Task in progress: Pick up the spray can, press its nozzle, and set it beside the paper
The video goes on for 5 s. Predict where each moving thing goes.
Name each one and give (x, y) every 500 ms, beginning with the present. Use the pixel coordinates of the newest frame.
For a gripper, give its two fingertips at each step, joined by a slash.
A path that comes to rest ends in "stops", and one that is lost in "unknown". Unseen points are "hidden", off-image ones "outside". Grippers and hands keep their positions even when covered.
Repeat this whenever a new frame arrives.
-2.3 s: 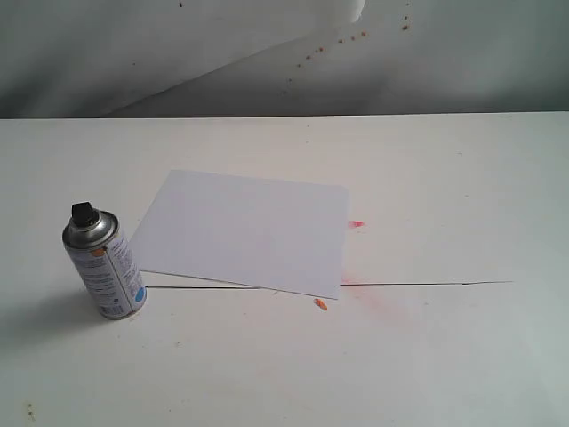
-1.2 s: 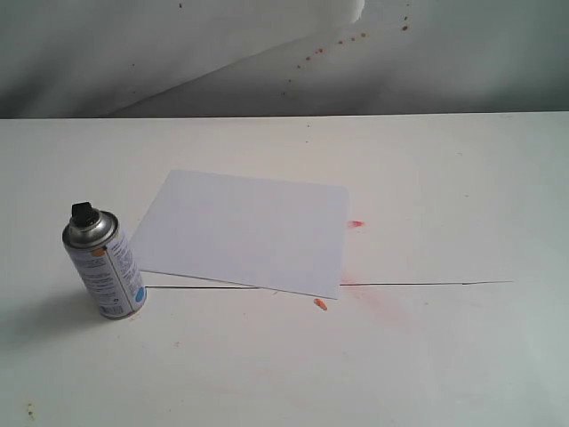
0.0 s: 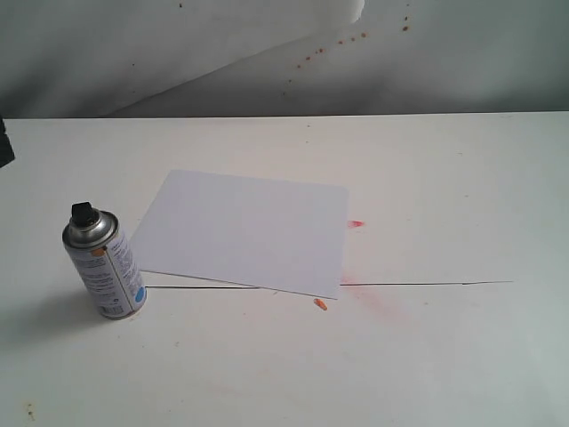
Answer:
spray can with black nozzle: (105, 263) (105, 263) (105, 263) (105, 263) (105, 263) (105, 263) (110, 259) (114, 255) (119, 257) (131, 263) (134, 265)
robot's left gripper: outside outside/(25, 140) outside outside/(41, 161) (8, 231)/(83, 260) (37, 259)/(105, 290) (77, 266)/(136, 294) (81, 241)/(140, 264) (99, 224)/(155, 250) (121, 233)/(172, 269) (122, 245)/(172, 277)

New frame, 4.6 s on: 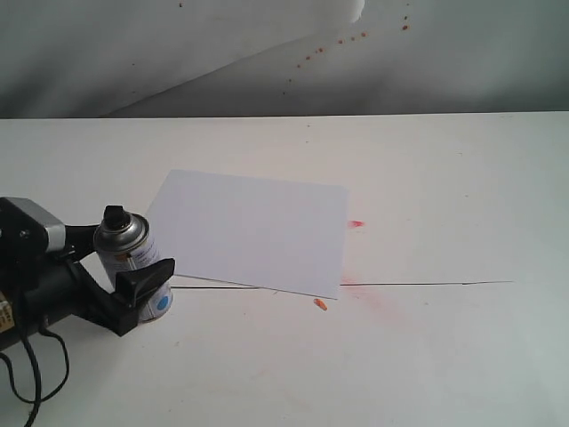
spray can with black nozzle: (134, 265) (134, 265) (136, 264) (139, 246) (115, 156) (160, 181) (183, 194) (190, 202) (184, 204) (181, 206) (180, 208)
robot's left gripper: (118, 231)/(170, 265) (126, 250)/(175, 280) (137, 243)/(184, 269) (132, 231)/(167, 253) (113, 135)/(150, 173) (168, 162)/(180, 205) (193, 178)/(197, 218) (198, 194)/(200, 234) (192, 197)/(193, 236) (185, 203)/(183, 242) (185, 203)/(183, 242)

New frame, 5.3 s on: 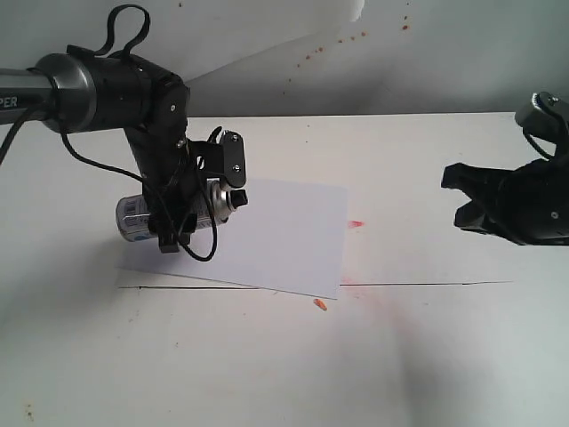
spray can with black nozzle: (179, 210) (177, 211) (183, 207) (186, 206) (188, 206) (186, 206) (181, 206) (184, 207) (170, 201) (169, 187) (177, 172)
robot's left gripper: (185, 203)/(183, 243) (183, 206)/(181, 245) (187, 201)/(186, 240) (194, 197)/(194, 236) (194, 199)/(195, 238) (193, 200)/(194, 239) (190, 200)/(190, 239) (190, 201)/(190, 240) (175, 198)/(182, 235) (169, 166)/(183, 202) (184, 165)/(202, 198)
robot's right gripper: (458, 219)/(459, 219) (373, 163)/(374, 163) (319, 165)/(319, 165) (273, 181)/(273, 181) (259, 195)/(259, 195) (245, 188)/(246, 188) (242, 189)/(243, 189) (244, 193)/(244, 194) (315, 182)/(315, 182) (476, 83)/(476, 83) outside

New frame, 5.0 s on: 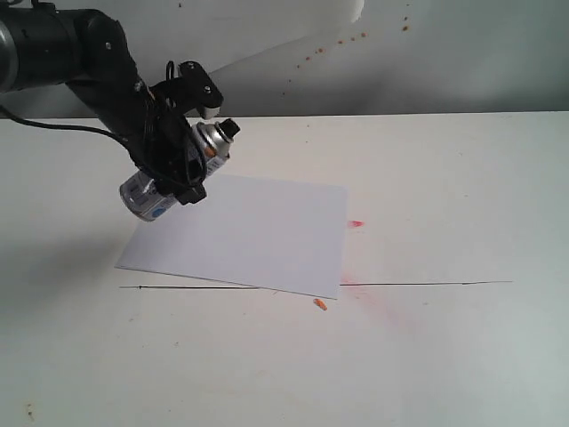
spray can with black nozzle: (177, 172) (144, 124) (113, 95) (93, 130) (89, 117) (76, 111) (78, 148) (99, 173) stops
robot's left gripper: (184, 165)/(202, 198) (201, 111)/(232, 129) (105, 107)/(148, 120) (87, 122)/(133, 134) (78, 124)/(125, 132) (47, 85)/(95, 84) (73, 142)/(115, 145) (90, 164)/(129, 167) (96, 162)/(136, 167) (74, 148)/(128, 149) outside

